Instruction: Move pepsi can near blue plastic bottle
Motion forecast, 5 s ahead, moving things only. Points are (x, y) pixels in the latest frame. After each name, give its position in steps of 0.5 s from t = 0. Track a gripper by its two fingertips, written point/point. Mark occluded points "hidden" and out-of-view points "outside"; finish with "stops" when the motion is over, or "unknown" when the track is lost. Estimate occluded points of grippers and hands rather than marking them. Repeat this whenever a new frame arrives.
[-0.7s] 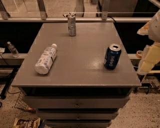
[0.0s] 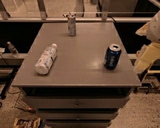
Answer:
blue pepsi can: (112, 57) (112, 57) (112, 57) (112, 57) (112, 57) (112, 57) (111, 58) (112, 56) (115, 50) (116, 45) (106, 45)
robot gripper: (136, 71)/(136, 33) (129, 68)/(133, 34) (124, 66)/(130, 36) (118, 67)/(125, 38) (115, 68)/(121, 40) (112, 68)/(117, 40) (109, 64)/(113, 44) (108, 59)/(112, 45) (111, 53)/(114, 39) (113, 48)/(116, 34) (103, 49)/(104, 34)

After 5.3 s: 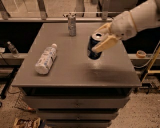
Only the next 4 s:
blue pepsi can: (96, 46) (81, 50) (72, 55) (68, 55) (65, 56) (62, 56) stops
robot gripper: (93, 50)/(92, 35) (79, 54)/(77, 40) (70, 58)/(68, 45) (67, 59)/(64, 45) (63, 59)/(60, 46) (60, 60)/(58, 46) (60, 60)/(58, 46) stops

